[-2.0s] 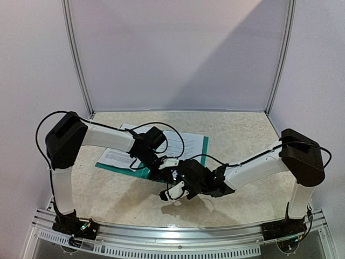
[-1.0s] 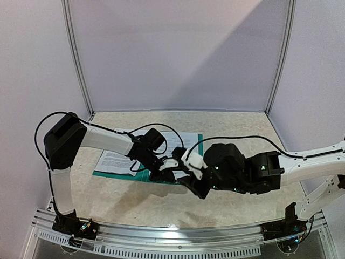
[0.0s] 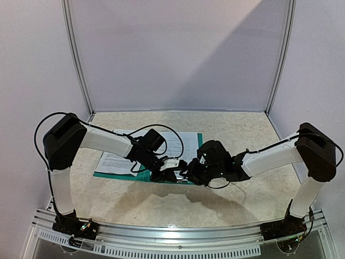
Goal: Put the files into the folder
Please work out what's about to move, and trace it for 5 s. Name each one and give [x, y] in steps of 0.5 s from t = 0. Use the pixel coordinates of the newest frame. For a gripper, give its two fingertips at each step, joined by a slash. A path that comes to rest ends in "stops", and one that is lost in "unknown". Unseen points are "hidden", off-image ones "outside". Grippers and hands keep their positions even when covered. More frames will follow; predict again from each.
robot's left gripper: [176, 180]/[175, 181] [176, 180]/[175, 181] [176, 179]/[175, 180] [176, 179]/[176, 180] [171, 161]/[172, 168] [143, 142]/[150, 145] [140, 147]/[146, 150] [142, 149]/[147, 152] [144, 150]/[147, 151] [146, 148]/[148, 150] [146, 148]/[149, 150]
robot's right gripper: [180, 174]/[184, 177] [182, 176]/[183, 177] [181, 176]/[183, 177] [183, 177]/[183, 177] [182, 176]/[182, 176] [182, 176]/[182, 176] [182, 176]/[182, 176] [183, 175]/[183, 175] [182, 173]/[182, 173] [179, 166]/[179, 166] [179, 168]/[179, 168]

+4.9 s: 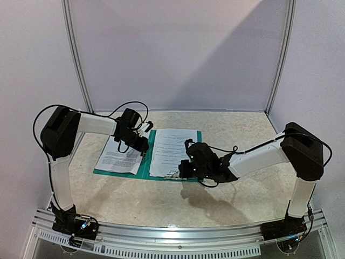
teal folder: [149, 153] [150, 153] [150, 153] [150, 153] [152, 153] [152, 153] [153, 154] [154, 155] [155, 156] [155, 157] [153, 161]
paper stack printed with a list: [174, 153] [175, 153] [175, 153] [175, 153] [175, 155] [174, 157] [175, 159] [175, 160] [175, 163] [175, 164] [174, 170]
paper stack printed with paragraphs: [123, 151] [124, 150] [124, 149] [125, 148] [127, 147] [129, 145] [130, 145] [132, 145] [132, 146] [132, 146] [132, 149]
robot's left gripper: [146, 148]/[149, 150] [146, 148]/[149, 150] [147, 148]/[149, 149] [147, 148]/[149, 149] [148, 148]/[150, 149] [149, 148]/[151, 149] [150, 149]/[153, 150] [151, 149]/[153, 150] [152, 150]/[154, 151] [152, 150]/[154, 151] [151, 153]/[156, 156]
robot's right gripper: [179, 168]/[179, 168] [180, 171]/[180, 171] [181, 174]/[181, 174] [180, 179]/[180, 179] [177, 184]/[178, 184] [172, 189]/[173, 189] [170, 192]/[170, 192] [170, 193]/[170, 193] [170, 195]/[172, 195] [173, 196]/[178, 194] [199, 169]/[210, 169]

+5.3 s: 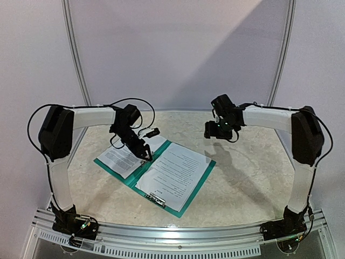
teal folder: [153, 163] [152, 163] [150, 166] [154, 172] [163, 176] [163, 176] [163, 176] [164, 174] [168, 165] [175, 162] [180, 161]
paper stack printed with a list: [174, 175] [173, 176] [162, 185] [148, 195] [146, 197] [146, 197] [146, 197] [145, 193] [146, 179] [150, 170] [154, 168]
paper stack printed with paragraphs: [133, 151] [133, 151] [139, 150] [160, 152] [181, 158] [181, 158] [181, 158] [183, 158] [194, 156] [203, 156] [208, 156]
robot's left gripper: [146, 155]/[151, 160] [107, 173]/[108, 181] [98, 164]/[100, 172] [129, 142]/[128, 150] [147, 131]/[149, 142] [104, 157]/[107, 166] [95, 175]/[98, 185] [95, 175]/[99, 184] [97, 149]/[105, 156] [106, 159]/[117, 158] [113, 166]/[122, 161]
robot's right gripper: [204, 136]/[217, 137] [198, 150]/[203, 149] [190, 175]/[195, 174] [172, 221]/[178, 219] [172, 188]/[183, 182] [166, 165]/[177, 155] [162, 175]/[170, 166] [164, 168]/[166, 165] [169, 160]/[171, 160] [177, 155]/[180, 155] [176, 149]/[187, 147]

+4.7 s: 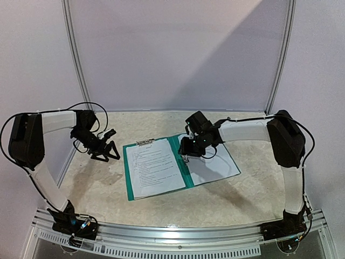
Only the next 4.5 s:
teal folder: [180, 161] [180, 161] [180, 161] [180, 160] [179, 156] [191, 156] [215, 156] [219, 160] stops
paper stack printed with a list: [154, 168] [154, 168] [154, 168] [154, 167] [153, 159] [164, 150] hidden hidden hidden hidden
paper stack printed with paragraphs: [208, 156] [208, 156] [208, 156] [208, 156] [207, 154] [217, 160] hidden hidden hidden hidden
robot's left gripper: [108, 160]/[119, 158] [114, 165]/[123, 160] [113, 163]/[123, 159] [113, 160]/[122, 156] [113, 159]/[122, 155] [101, 110]/[111, 110] [103, 116]/[114, 116] [103, 116]/[114, 116] [100, 136]/[113, 140] [92, 135]/[108, 141]
robot's right gripper: [179, 152]/[188, 153] [163, 193]/[169, 180] [166, 199]/[166, 187] [166, 190]/[164, 178] [160, 176]/[160, 176] [178, 165]/[178, 165] [214, 173]/[215, 174] [216, 178]/[238, 187] [251, 145]/[269, 156] [268, 147]/[285, 154]

